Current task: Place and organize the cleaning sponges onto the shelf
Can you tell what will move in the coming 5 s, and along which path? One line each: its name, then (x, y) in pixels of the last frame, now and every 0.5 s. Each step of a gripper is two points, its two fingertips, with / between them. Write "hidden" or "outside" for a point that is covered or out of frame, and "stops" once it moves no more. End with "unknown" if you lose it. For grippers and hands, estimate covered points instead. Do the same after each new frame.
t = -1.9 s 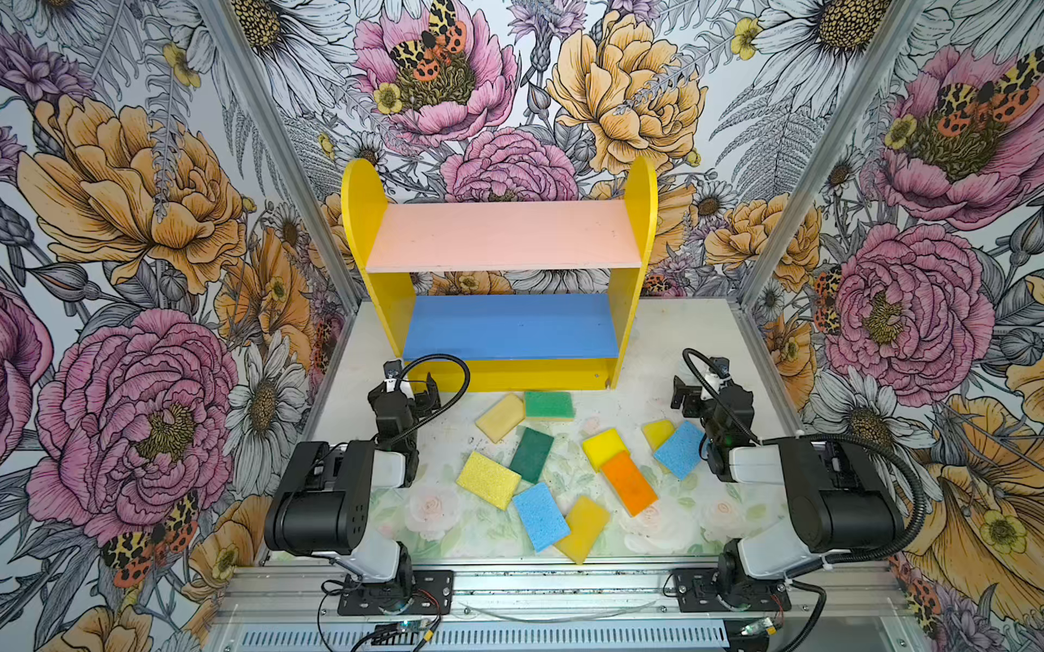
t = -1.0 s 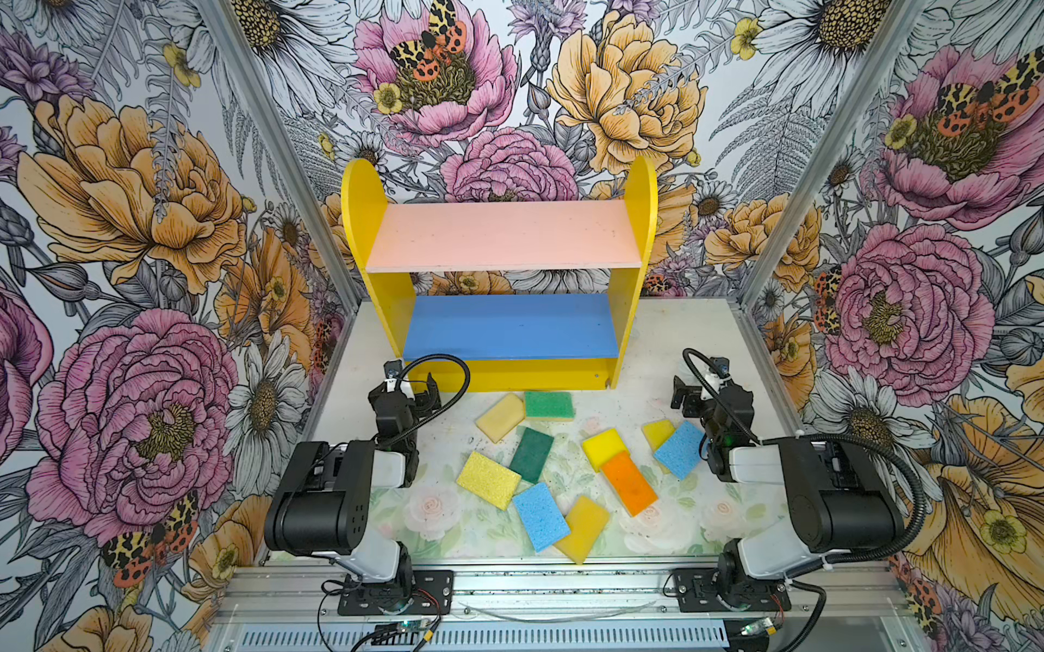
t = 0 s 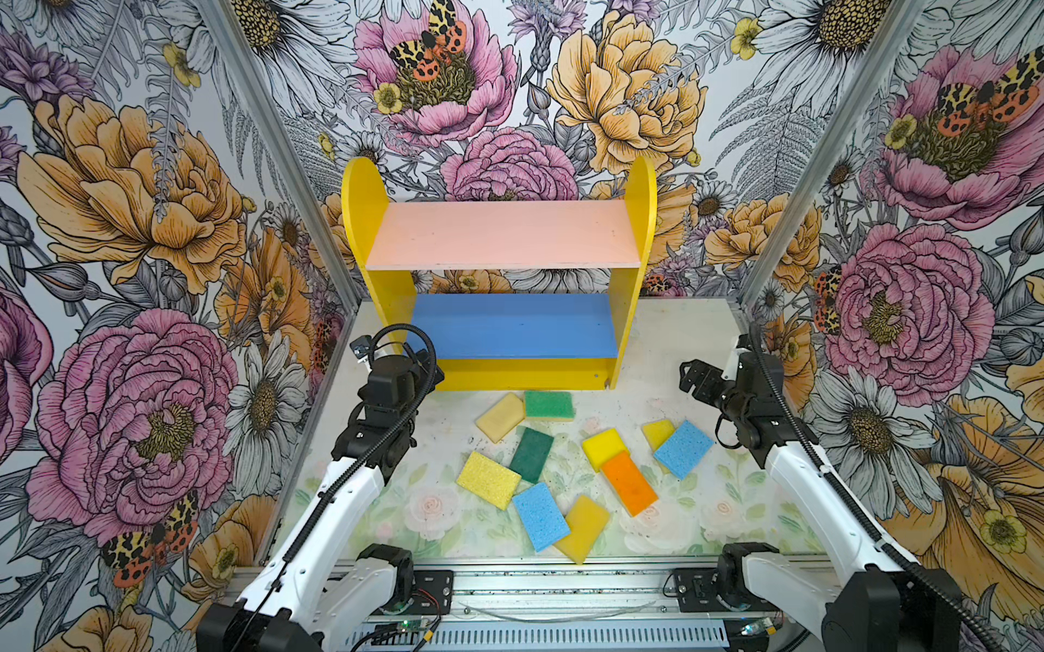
orange sponge: (628, 482) (628, 482) (628, 482) (628, 482) (628, 481) (614, 450) (587, 425) (568, 426) (557, 427) (513, 411) (503, 409)
robot's left gripper: (387, 376)/(426, 352) (473, 430)/(509, 414) (506, 449)/(542, 437) (511, 451)/(548, 441) (506, 457)/(541, 445) (513, 457)/(548, 449) (542, 456)/(577, 459) (549, 439)/(571, 441) (549, 427)/(554, 427) (502, 411)/(506, 410) (494, 417)/(495, 414)
robot's right gripper: (682, 366)/(717, 381) (608, 427)/(638, 430) (601, 443)/(635, 444) (600, 470)/(639, 465) (607, 478)/(636, 471) (598, 437)/(624, 436) (571, 405)/(594, 412) (553, 408)/(573, 415) (545, 410)/(568, 417) (556, 394)/(581, 399) (526, 421)/(543, 421)

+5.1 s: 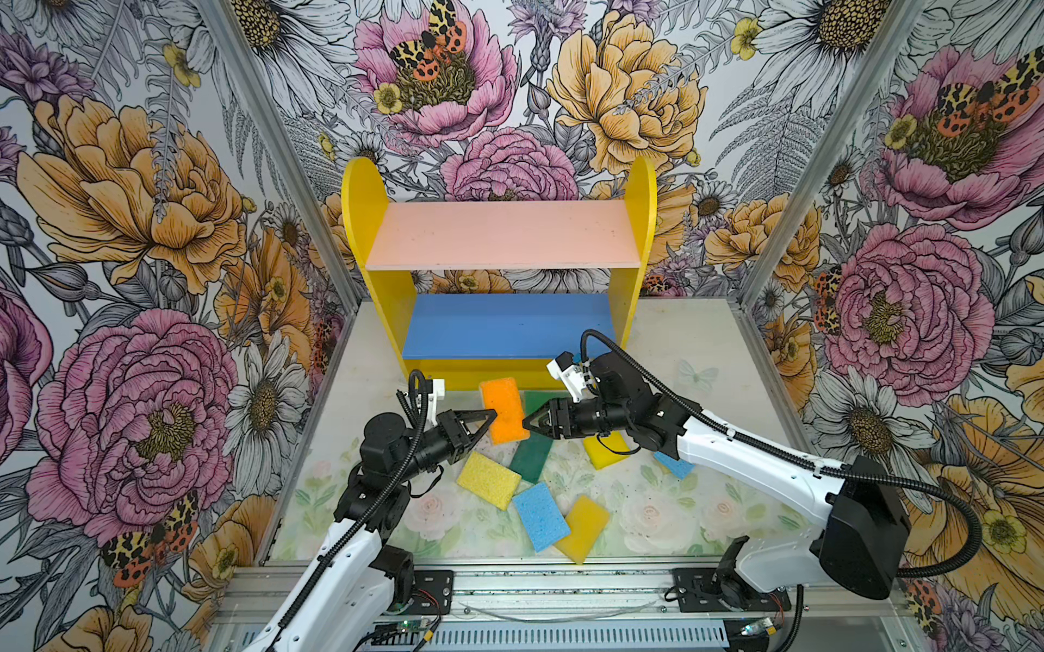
orange sponge: (504, 411) (504, 411) (498, 398) (467, 352) (493, 370) (524, 372) (530, 375) (530, 375) (532, 377) (526, 370) (508, 356)
yellow shelf with pink and blue boards: (504, 287) (504, 287) (504, 287) (504, 287) (504, 287) (504, 287) (504, 287) (506, 285) (541, 288) (559, 291) (562, 295)
robot's left gripper: (494, 416)/(495, 413) (494, 416)/(495, 413) (468, 428)/(479, 408) (387, 459)/(411, 429) (367, 404)/(404, 374) (371, 346)/(406, 331) (378, 326)/(401, 317) (392, 315)/(402, 312) (420, 322)/(430, 319) (441, 335)/(452, 332) (438, 343)/(467, 337)
robot's right gripper: (524, 423)/(539, 423) (514, 428)/(521, 427) (512, 413)/(513, 413) (476, 368)/(477, 368) (503, 387)/(504, 387) (533, 390)/(534, 390) (540, 393)/(541, 393) (540, 393)/(541, 394) (542, 393)/(542, 393) (547, 393)/(547, 393) (517, 371)/(518, 371)

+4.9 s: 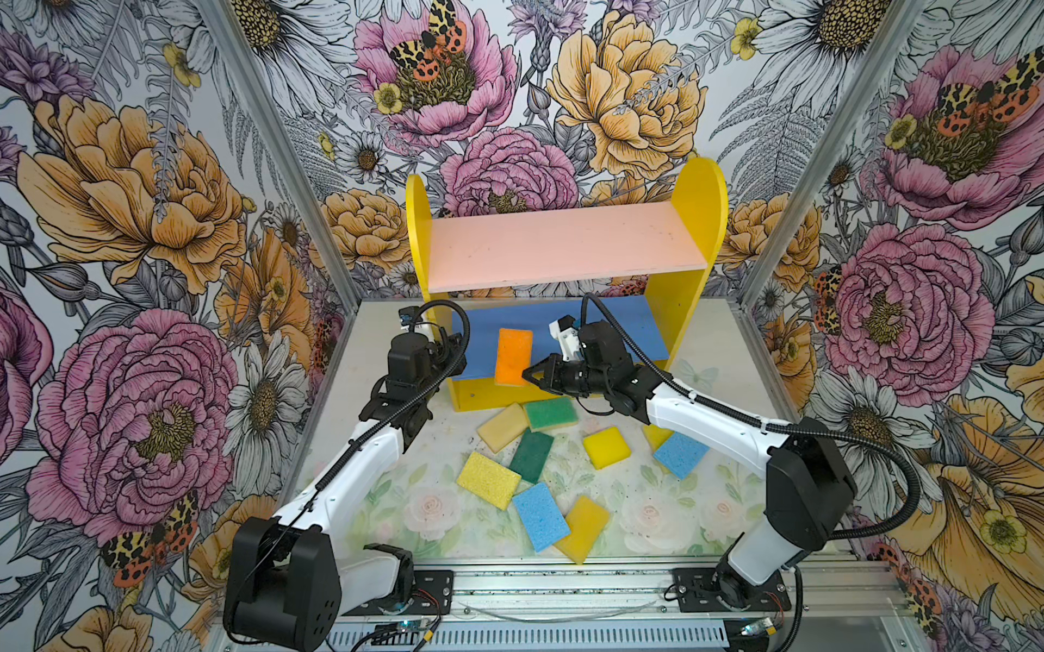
orange sponge: (514, 357) (485, 350) (468, 347) stops
bright yellow sponge: (607, 448) (607, 448) (607, 448) (607, 448) (607, 448) (607, 448) (607, 448) (605, 447) (600, 447) (570, 429) (538, 423)
robot's left gripper: (439, 341)/(463, 336) (429, 361)/(469, 353) (407, 394)/(443, 378) (406, 406)/(439, 388) (428, 419)/(455, 397) (475, 439)/(500, 420) (472, 438)/(497, 418) (470, 438)/(495, 418) (470, 439)/(494, 418) (500, 435)/(518, 415) (522, 424)/(530, 411)
robot's right gripper: (524, 374)/(525, 374) (494, 366)/(495, 366) (478, 361)/(479, 361) (473, 359)/(483, 362) (511, 375)/(527, 377) (584, 454)/(606, 465) (609, 451)/(624, 466) (607, 447)/(619, 462) (603, 451)/(607, 456) (582, 434)/(583, 435) (536, 427)/(538, 427)

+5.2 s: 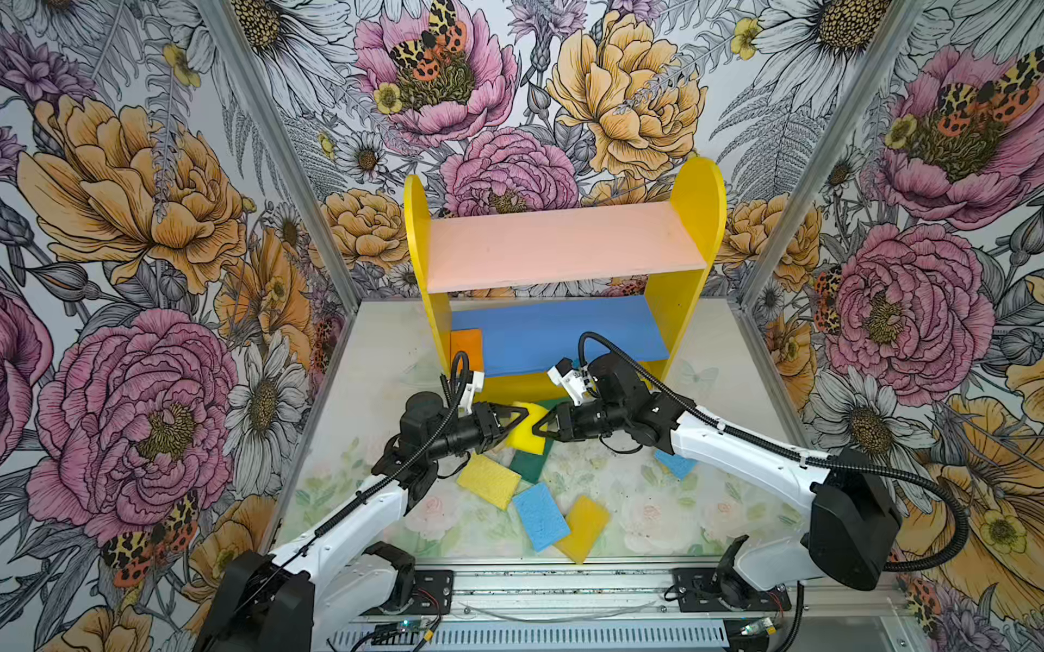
bright yellow sponge: (528, 427) (521, 418) (514, 409) (507, 401) (507, 401) (509, 393) (502, 359) stops
robot's left gripper: (526, 417)/(528, 413) (516, 413)/(517, 411) (501, 395)/(500, 394) (500, 393)/(499, 391) (499, 393)/(498, 391) (476, 402)/(478, 383) (436, 433)/(452, 408) (436, 440)/(454, 415) (436, 444)/(456, 419) (437, 444)/(457, 419) (448, 452)/(468, 427)
robot's right gripper: (533, 431)/(538, 431) (537, 424)/(555, 422) (527, 414)/(538, 414) (524, 416)/(531, 416) (522, 420)/(523, 420) (526, 410)/(527, 410) (515, 375)/(515, 375) (514, 367)/(515, 367) (508, 364)/(517, 367) (509, 363)/(524, 368) (554, 415)/(573, 424)

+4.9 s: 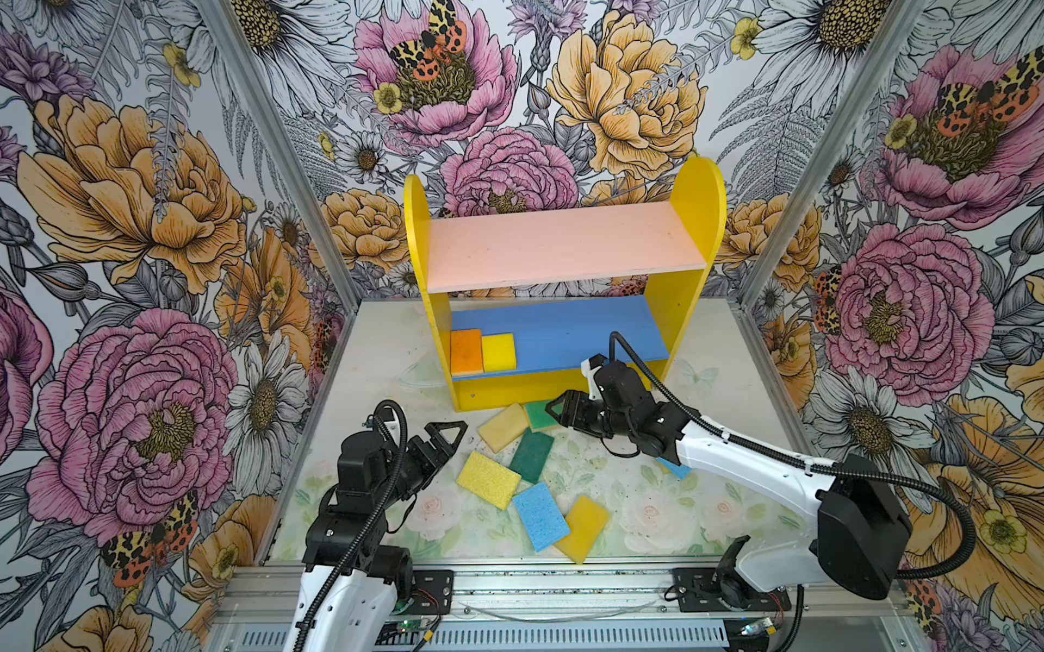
light green sponge: (551, 414) (551, 414) (551, 414) (549, 415) (547, 419) (544, 423) (535, 425) (523, 426) (511, 427) (501, 418) (499, 417)
robot's left gripper: (445, 450)/(465, 425) (455, 452)/(474, 427) (452, 450)/(470, 424) (450, 449)/(468, 423) (451, 451)/(468, 425) (469, 457)/(489, 434) (502, 442)/(515, 425) (516, 424)/(518, 422) (499, 412)/(501, 409) (487, 406)/(488, 403) (487, 407)/(488, 404)
robot's right gripper: (547, 407)/(566, 414) (558, 418)/(569, 434) (553, 417)/(561, 435) (552, 410)/(558, 426) (561, 414)/(561, 416) (562, 414)/(563, 415) (537, 437)/(538, 438) (532, 438)/(537, 439) (526, 430)/(541, 432) (513, 437)/(522, 437) (512, 436)/(522, 436)

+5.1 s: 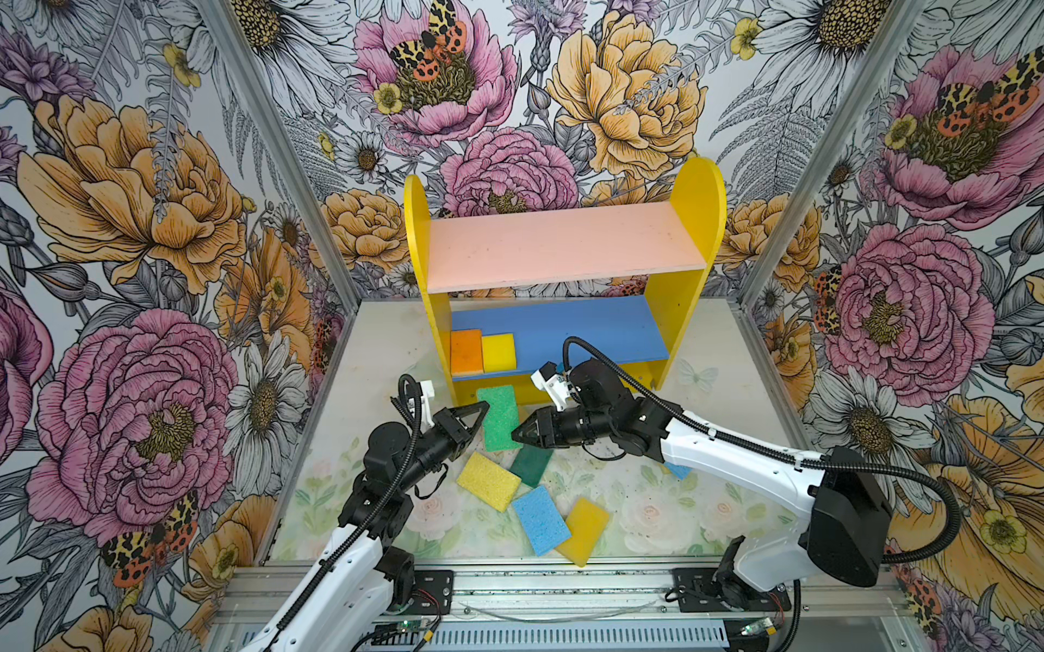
light green sponge: (499, 417) (499, 417) (499, 414) (519, 382) (538, 350) (540, 353) (533, 345) stops
robot's left gripper: (486, 407)/(487, 404) (486, 405)/(487, 403) (484, 410)/(489, 397) (451, 425)/(464, 402) (450, 436)/(467, 413) (450, 440)/(468, 416) (449, 440)/(467, 416) (447, 441)/(466, 416) stops
robot's right gripper: (512, 436)/(522, 437) (509, 438)/(519, 438) (515, 435)/(515, 435) (547, 377)/(547, 377) (552, 369)/(552, 369) (555, 371)/(555, 371) (545, 361)/(545, 361) (540, 358)/(553, 360) (548, 376)/(565, 375) (536, 388)/(546, 389) (530, 380)/(533, 381)

